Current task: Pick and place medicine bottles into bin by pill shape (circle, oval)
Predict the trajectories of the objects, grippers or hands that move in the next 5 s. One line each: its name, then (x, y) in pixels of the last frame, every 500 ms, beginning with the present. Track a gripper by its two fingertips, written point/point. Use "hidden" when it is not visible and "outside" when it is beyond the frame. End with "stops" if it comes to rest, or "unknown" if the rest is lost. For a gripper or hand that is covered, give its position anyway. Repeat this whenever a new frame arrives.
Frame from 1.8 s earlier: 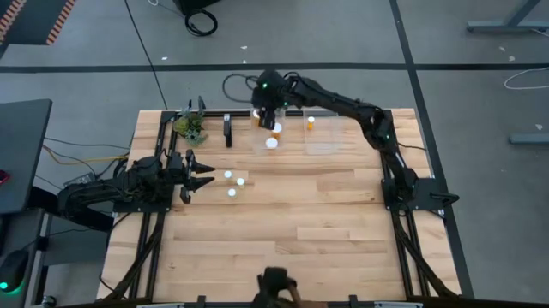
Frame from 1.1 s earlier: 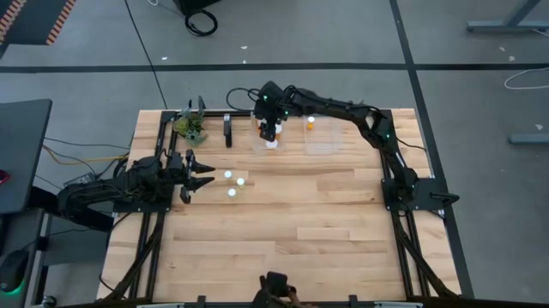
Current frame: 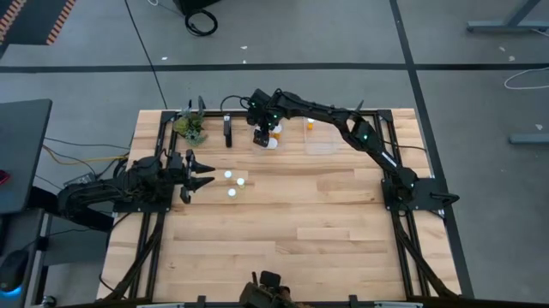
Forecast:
right gripper: (257, 136)/(261, 127) (257, 138)/(262, 127) (255, 136)/(262, 122) (250, 136)/(256, 119) (242, 148)/(247, 129) (238, 174)/(239, 155) (238, 185)/(239, 167) (238, 191)/(239, 174) stops

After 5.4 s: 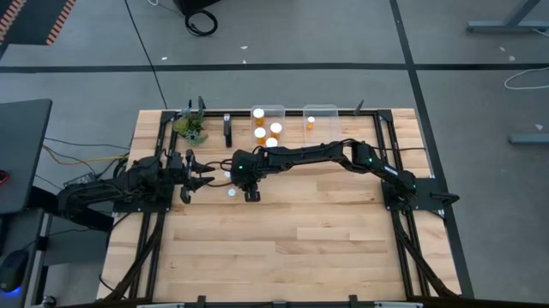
right gripper: (241, 187)/(240, 178) (242, 175)/(242, 167) (243, 164)/(243, 156) (244, 152)/(244, 145) (251, 140)/(253, 133) (265, 132)/(268, 125) (279, 125)/(282, 117) (294, 121)/(298, 114) (311, 124)/(315, 117) (315, 127)/(319, 120) (313, 129)/(318, 122)

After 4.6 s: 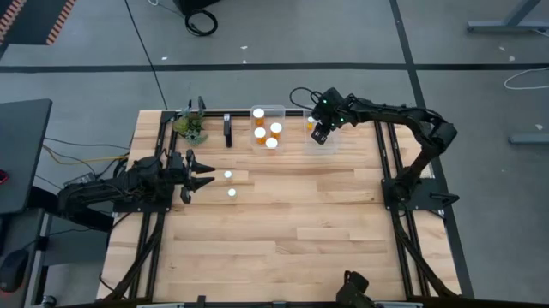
right gripper: (314, 127)/(318, 121) (313, 129)/(318, 122) (315, 133)/(320, 127) (313, 133)/(320, 123) (311, 132)/(319, 119) (304, 133)/(313, 119) (294, 135)/(303, 120) (288, 140)/(296, 125) (282, 143)/(290, 127) (277, 143)/(284, 127) (272, 144)/(278, 127)

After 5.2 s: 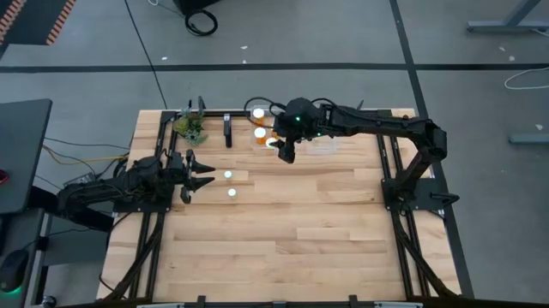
right gripper: (269, 145)/(275, 127) (255, 173)/(258, 155) (248, 172)/(251, 154) (249, 176)/(251, 158) (246, 182)/(248, 164) (243, 188)/(245, 170) (238, 193)/(240, 175) (229, 193)/(232, 175) (227, 200)/(228, 183) stops

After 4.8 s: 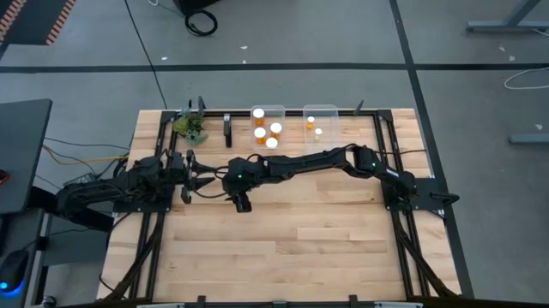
right gripper: (225, 200)/(226, 182) (227, 199)/(228, 183) (229, 198)/(230, 185) (231, 196)/(232, 186) (231, 195)/(232, 186) (232, 187)/(232, 178) (233, 178)/(235, 164) (232, 188)/(234, 170) (230, 191)/(232, 173) (226, 187)/(229, 170) (223, 185)/(227, 168)

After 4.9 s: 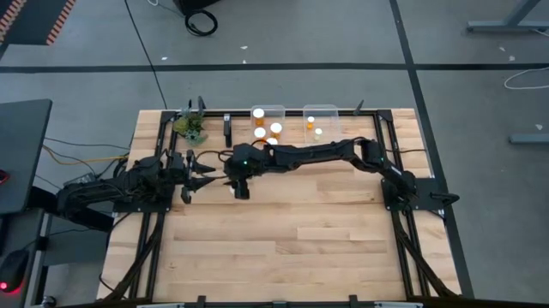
small clear bottle with white cap: (233, 191) hidden hidden hidden hidden hidden hidden (240, 168) (248, 155) (257, 140) (270, 123)
right gripper: (223, 184)/(226, 167) (225, 190)/(227, 173) (228, 196)/(229, 178) (232, 197)/(233, 182) (232, 195)/(233, 184) (234, 190)/(235, 182) (236, 180)/(238, 172) (239, 170)/(241, 163) (247, 157)/(249, 150) (255, 144)/(258, 136) (269, 125)/(272, 118)

